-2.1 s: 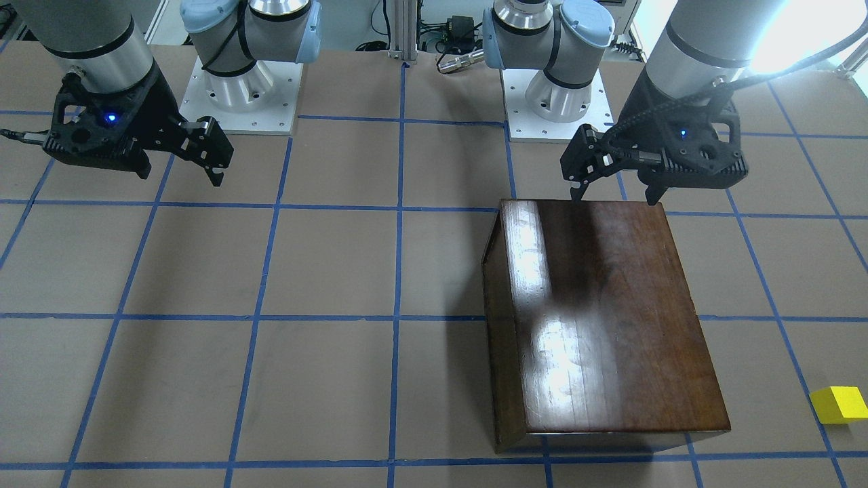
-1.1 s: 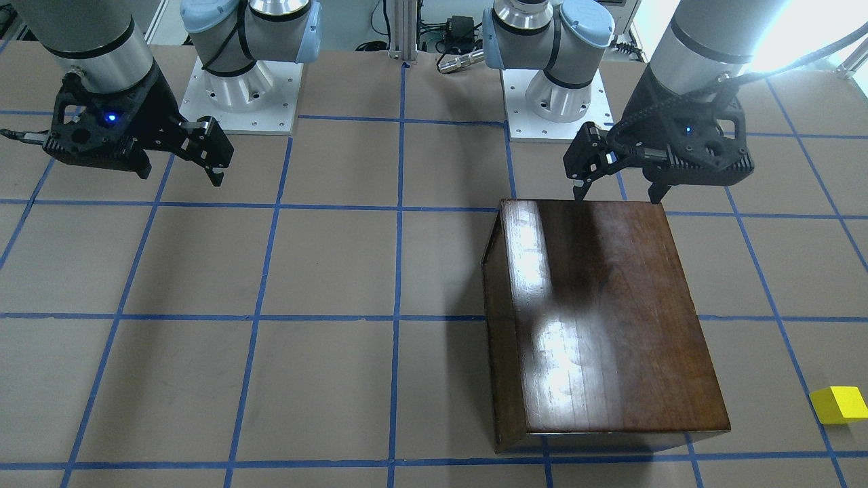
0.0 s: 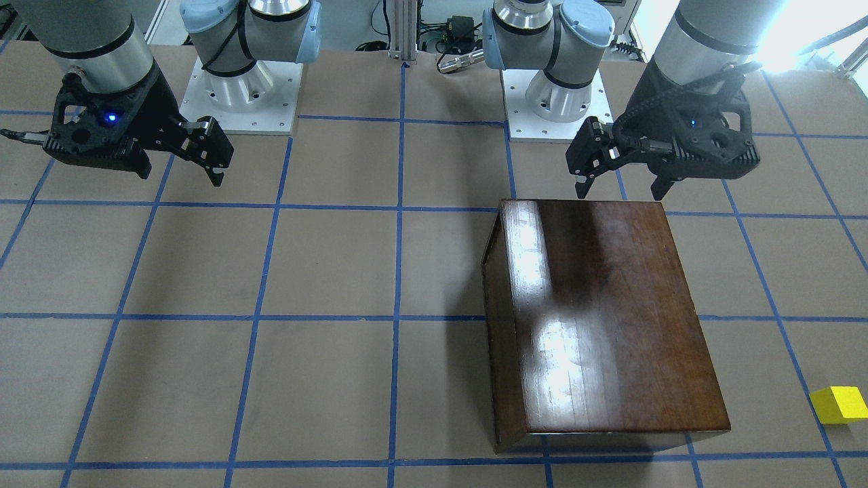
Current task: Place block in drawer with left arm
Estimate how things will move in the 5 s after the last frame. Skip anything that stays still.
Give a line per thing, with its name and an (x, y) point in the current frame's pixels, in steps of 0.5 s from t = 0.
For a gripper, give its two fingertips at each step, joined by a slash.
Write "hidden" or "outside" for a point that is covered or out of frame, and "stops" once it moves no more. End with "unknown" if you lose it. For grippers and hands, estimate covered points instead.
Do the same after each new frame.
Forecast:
robot's left gripper: (650, 197)/(581, 195) (660, 199)/(591, 199) (681, 222)/(617, 221) (720, 265)/(659, 264) (757, 280)/(700, 277) (773, 293)/(721, 286) (761, 307)/(716, 300) (741, 317)/(701, 310) (732, 323)/(694, 317) (724, 328)/(688, 322) (718, 331)/(683, 325)

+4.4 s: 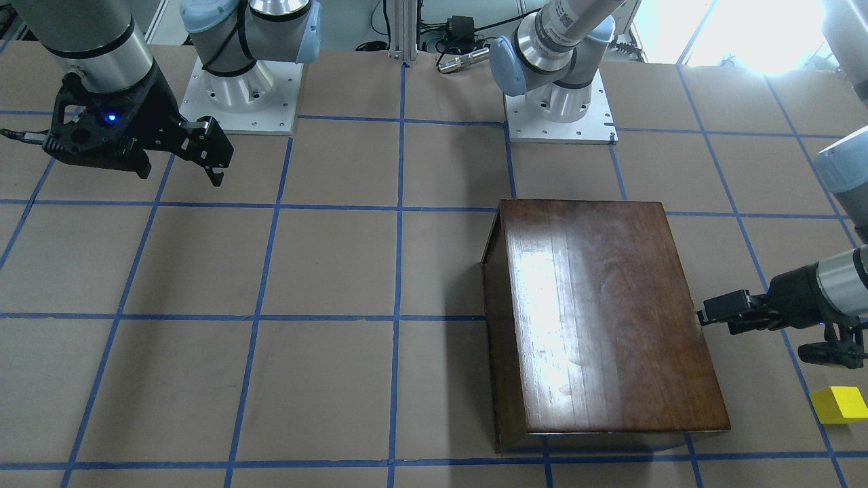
light wooden drawer with dark front: hidden hidden hidden hidden (617, 321) (631, 321) (644, 321) (655, 321) (667, 321) (673, 321) (677, 321)
robot's left gripper: (726, 328)/(689, 322) (720, 331)/(684, 325) (713, 329)/(678, 323) (714, 329)/(681, 324) (724, 329)/(689, 324) (740, 325)/(705, 321) (760, 320)/(723, 317) (771, 320)/(733, 317) (786, 318)/(747, 317) (799, 315)/(757, 314) (803, 313)/(761, 312)

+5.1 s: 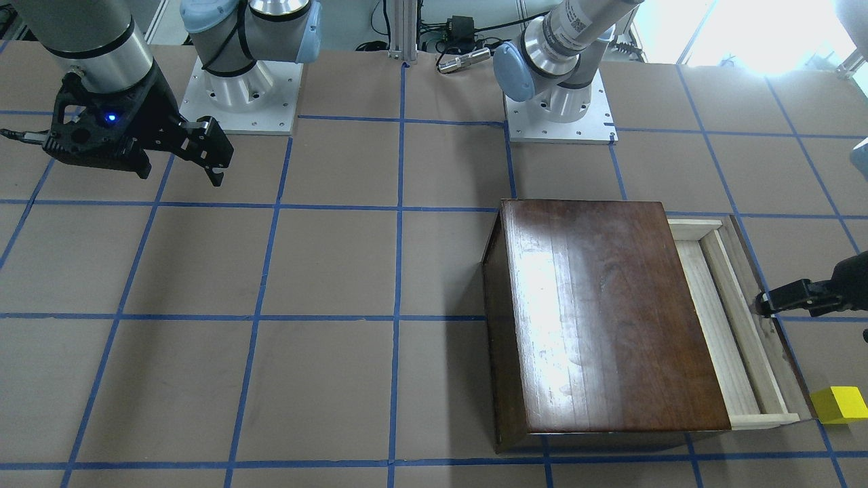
robot's left gripper: (806, 312)/(762, 311) (823, 303)/(776, 302) outside/(822, 295) outside/(839, 319) outside/(866, 357) outside outside/(864, 396) outside/(847, 403) outside/(827, 407) (860, 410)/(816, 407) (846, 409)/(815, 407)

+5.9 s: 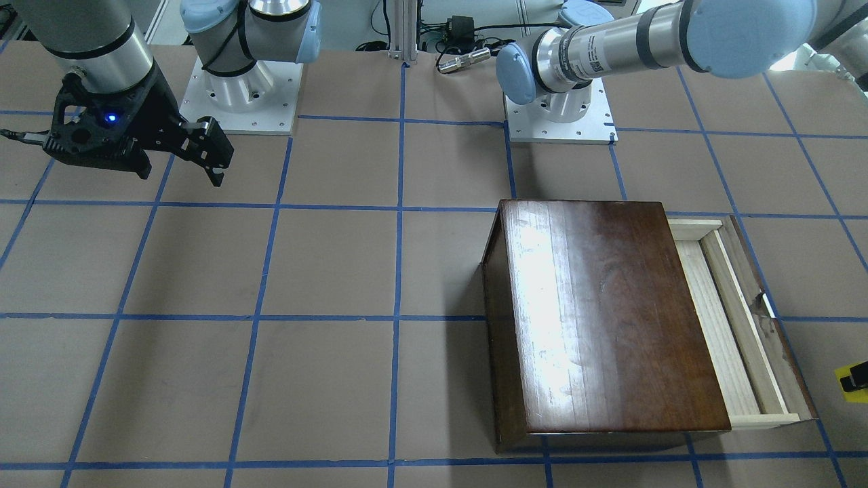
yellow block: (861, 382) (866, 339) (841, 310) (800, 299) (748, 302) (723, 307) (718, 310) stops
robot's left gripper: outside/(842, 386) outside/(866, 344) (866, 312)/(834, 309) (804, 299)/(772, 298) (747, 298)/(717, 299) (724, 309)/(695, 310) (739, 309)/(695, 311) (756, 298)/(704, 300) (765, 251)/(710, 252) (771, 192)/(712, 193) (730, 165)/(668, 164)

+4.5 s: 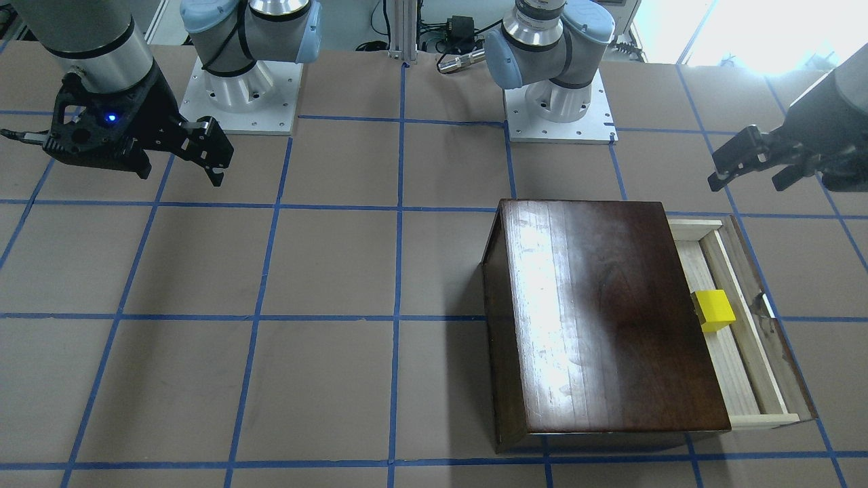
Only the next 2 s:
robot's left gripper: (770, 188)/(710, 188) (726, 165)/(664, 163) (668, 167)/(604, 165) (636, 172)/(571, 172) (635, 183)/(569, 182)

